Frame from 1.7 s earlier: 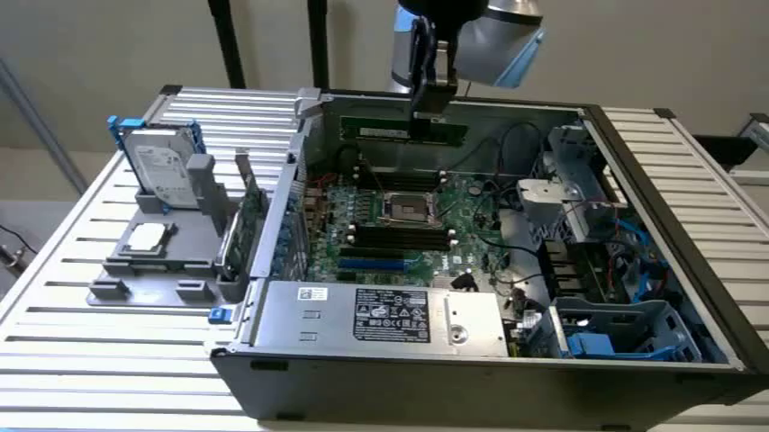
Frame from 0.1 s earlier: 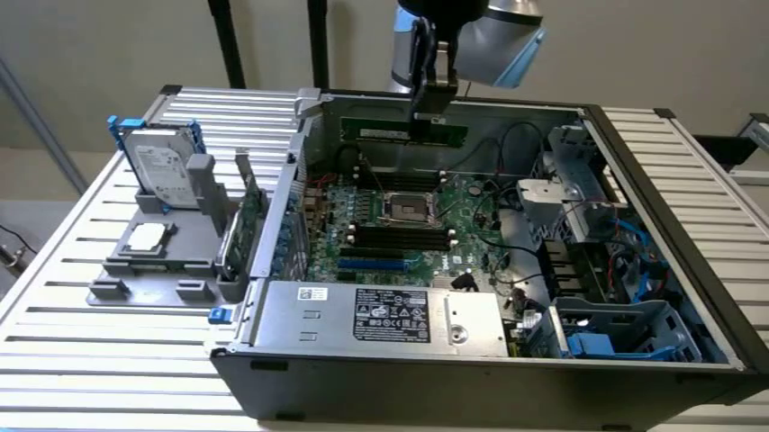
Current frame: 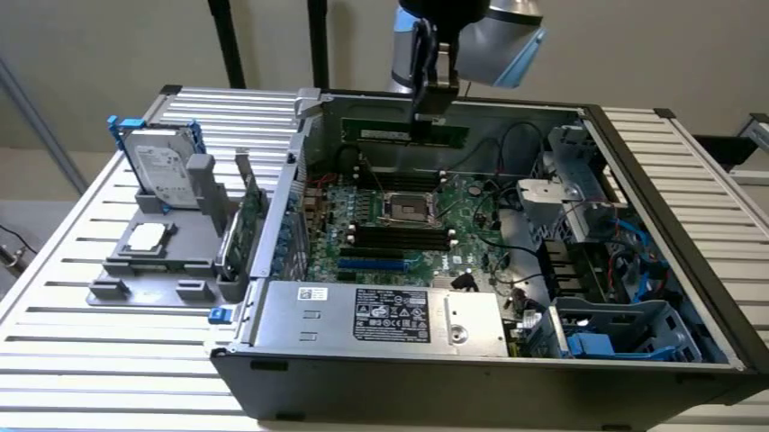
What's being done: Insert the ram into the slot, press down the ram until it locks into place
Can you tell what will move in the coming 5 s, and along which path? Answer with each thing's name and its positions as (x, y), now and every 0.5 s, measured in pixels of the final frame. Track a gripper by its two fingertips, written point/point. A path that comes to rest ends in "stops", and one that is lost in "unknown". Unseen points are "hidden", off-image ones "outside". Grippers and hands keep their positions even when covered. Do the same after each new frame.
green RAM stick: (405, 133) (408, 137) (409, 141) (408, 144) (408, 147) (408, 150) (409, 155) (410, 160) (412, 166) (412, 172) (412, 177)
gripper: (420, 127)/(421, 129) (424, 132)/(425, 134) (423, 136)/(424, 137) (422, 139)/(423, 140) (422, 141)/(422, 143) (421, 145)/(421, 147) (421, 150)/(421, 152) (422, 156)/(422, 158) (423, 162)/(423, 163) (422, 167)/(422, 169) (421, 173)/(422, 175)

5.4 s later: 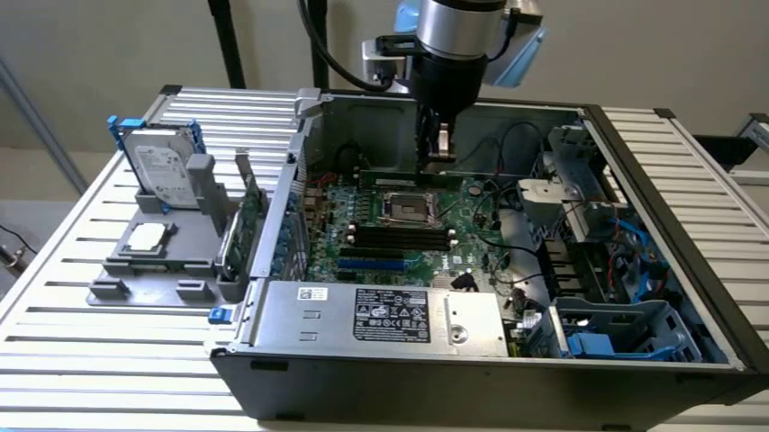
green RAM stick: (411, 181) (410, 186) (409, 192) (409, 198) (408, 204) (407, 210) (406, 215) (405, 219) (404, 222) stops
gripper: (420, 177)/(421, 179) (419, 182)/(420, 184) (418, 187)/(419, 189) (417, 193)/(418, 194) (417, 201)/(417, 202) (416, 207)/(416, 209) (413, 210)/(413, 212) (411, 214)/(412, 216) (411, 218)/(411, 220) stops

